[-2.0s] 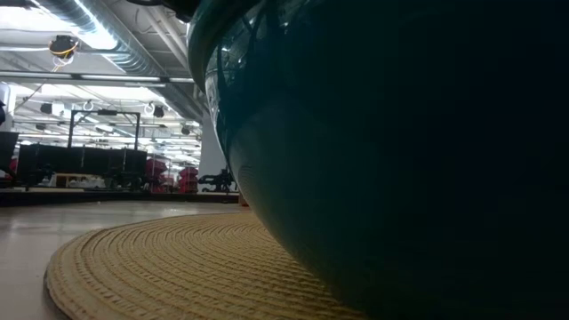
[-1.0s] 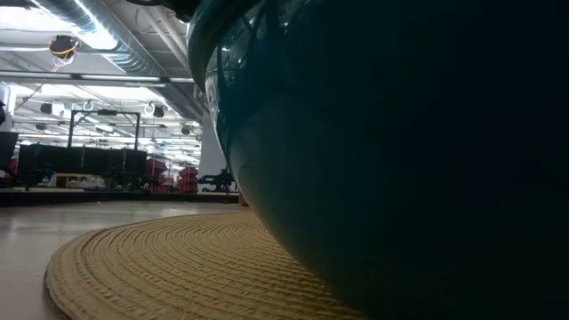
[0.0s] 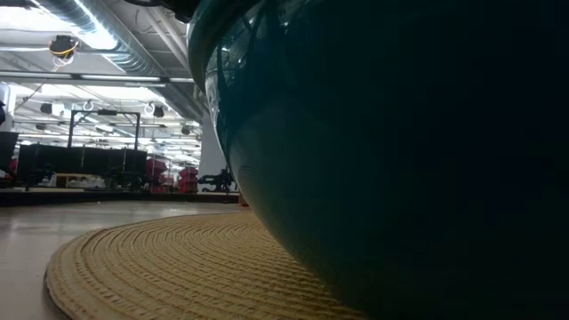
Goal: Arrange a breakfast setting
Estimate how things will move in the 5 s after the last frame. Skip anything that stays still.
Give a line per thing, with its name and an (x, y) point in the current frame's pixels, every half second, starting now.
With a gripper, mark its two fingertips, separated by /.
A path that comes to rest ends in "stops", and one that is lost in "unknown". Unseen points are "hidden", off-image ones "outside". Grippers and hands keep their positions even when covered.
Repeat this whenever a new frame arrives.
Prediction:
left gripper: outside outside outside outside outside (330, 102)/(313, 111) (342, 102)/(325, 111) stops

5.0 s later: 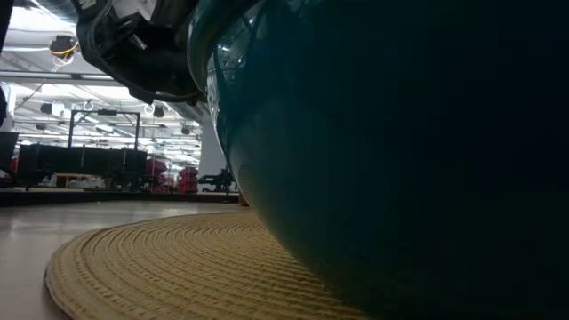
teal bowl: (413, 138) (413, 138) (413, 138) (420, 139) (428, 140) stops
left gripper: (345, 105)/(327, 114) (347, 115)/(329, 124) (351, 170)/(333, 171) (355, 174)/(335, 174) (359, 169)/(338, 169) (345, 138)/(319, 142) (338, 141)/(308, 149) (335, 169)/(304, 175) (335, 197)/(303, 201) (337, 206)/(306, 208) (339, 214)/(309, 214)

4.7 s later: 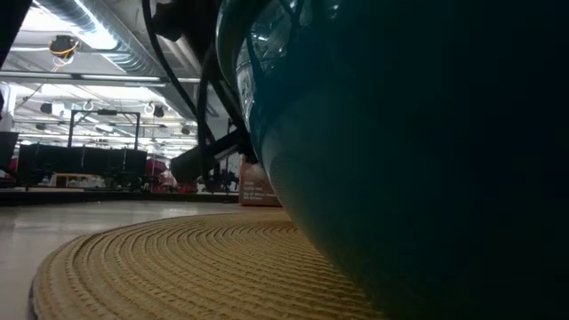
teal bowl: (429, 140) (426, 140) (425, 140) (422, 140) (425, 141) (433, 142) (427, 141) (415, 140) stops
left gripper: (338, 207)/(307, 209) (340, 217)/(310, 217) (340, 223)/(311, 221) (339, 225)/(311, 222) (338, 226)/(313, 222) (339, 226)/(317, 223) (335, 224)/(314, 220) (327, 217)/(305, 215) (338, 199)/(309, 199) (328, 199)/(297, 199) (336, 200)/(305, 200)

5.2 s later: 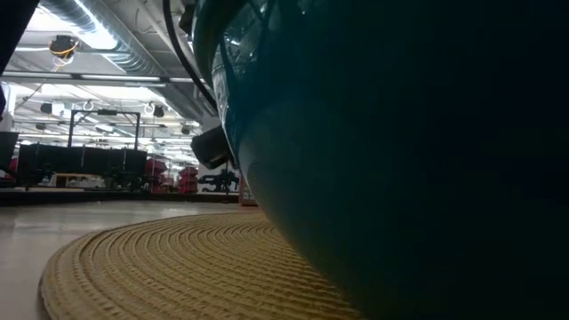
teal bowl: (415, 140) (415, 140) (415, 140) (415, 140) (416, 140) (416, 140) (417, 140) (417, 140) (417, 140) (397, 143) (370, 142)
round woven placemat: (323, 268) (323, 268) (323, 268) (323, 268) (313, 267) (305, 266) (298, 266) (298, 266) (298, 266) (295, 266) (292, 266)
left gripper: (342, 200)/(311, 200) (353, 204)/(322, 204) (368, 210)/(337, 209) (369, 224)/(339, 221) (351, 229)/(325, 224) (333, 222)/(306, 218) (316, 212)/(286, 211) (320, 214)/(291, 212) (327, 216)/(298, 213) (320, 222)/(291, 220) (298, 223)/(269, 220)

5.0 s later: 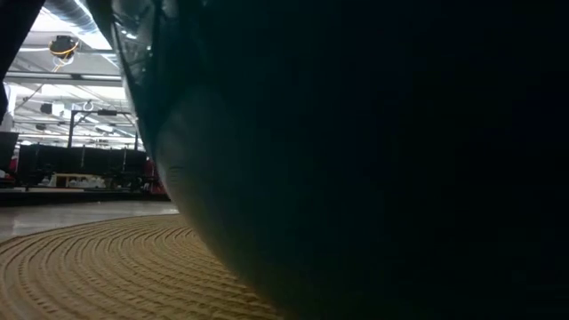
teal bowl: (370, 142) (370, 142) (357, 143) (348, 142) (346, 142) (346, 142) (346, 142) (347, 142) (348, 142) (349, 142) (341, 140)
left gripper: (298, 223)/(269, 220) (293, 223)/(264, 220) (276, 225)/(249, 222) (261, 223)/(234, 220) (254, 217)/(228, 215) (246, 215)/(220, 213) (241, 223)/(218, 220) (237, 231)/(221, 228) (232, 235)/(224, 231) (228, 233)/(223, 229) (200, 207)/(203, 204)

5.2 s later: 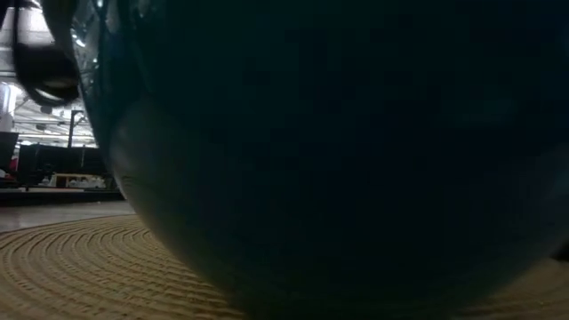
teal bowl: (335, 140) (301, 132) (313, 130) (332, 132) (341, 133) (349, 133) (340, 133) (327, 132) stops
gold metal spoon: hidden (84, 119) (54, 147) (60, 191) (60, 233) (60, 256) stops
left gripper: (182, 191)/(189, 188) (69, 145)/(93, 141) (15, 174)/(46, 163) (32, 217)/(68, 198) (56, 252)/(91, 233) (64, 270)/(97, 252) (72, 252)/(106, 231) (79, 218)/(114, 196) (69, 185)/(103, 172) outside outside
right gripper: (551, 257)/(567, 262) (514, 253)/(539, 259) (502, 249)/(530, 255) (508, 248)/(536, 254) (499, 239)/(524, 244) (491, 228)/(513, 231) (478, 212)/(502, 215) (462, 196)/(489, 197) outside outside outside

